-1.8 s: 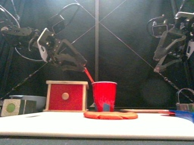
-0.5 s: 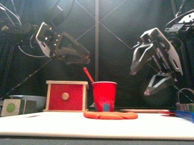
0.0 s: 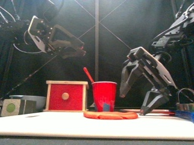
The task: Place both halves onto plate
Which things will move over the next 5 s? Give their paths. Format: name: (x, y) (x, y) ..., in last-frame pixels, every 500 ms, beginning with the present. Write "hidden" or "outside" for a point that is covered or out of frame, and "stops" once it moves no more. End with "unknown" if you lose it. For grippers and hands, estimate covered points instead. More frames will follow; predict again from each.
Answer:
orange dough half: (109, 114) (110, 113) (110, 112) (109, 109) (113, 95) (126, 72) (143, 88) (150, 100) (163, 108) (164, 110) (164, 111)
robot's right gripper: (135, 94) (127, 95) (124, 95) (126, 98) (121, 76) (133, 58) (149, 74) (156, 87) (163, 88) (158, 74) (150, 56)

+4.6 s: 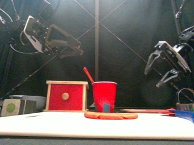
orange dough half: (111, 116) (111, 116) (111, 116) (111, 116) (111, 116) (111, 116) (111, 116) (111, 116) (111, 116) (116, 96) (133, 86)
robot's left gripper: (73, 46) (73, 46) (72, 44) (72, 52) (73, 53) (73, 54) stops
robot's right gripper: (156, 69) (150, 54) (138, 63) (131, 65) (118, 79) (119, 91) (119, 100) (120, 101) (120, 101) (121, 65) (140, 69)

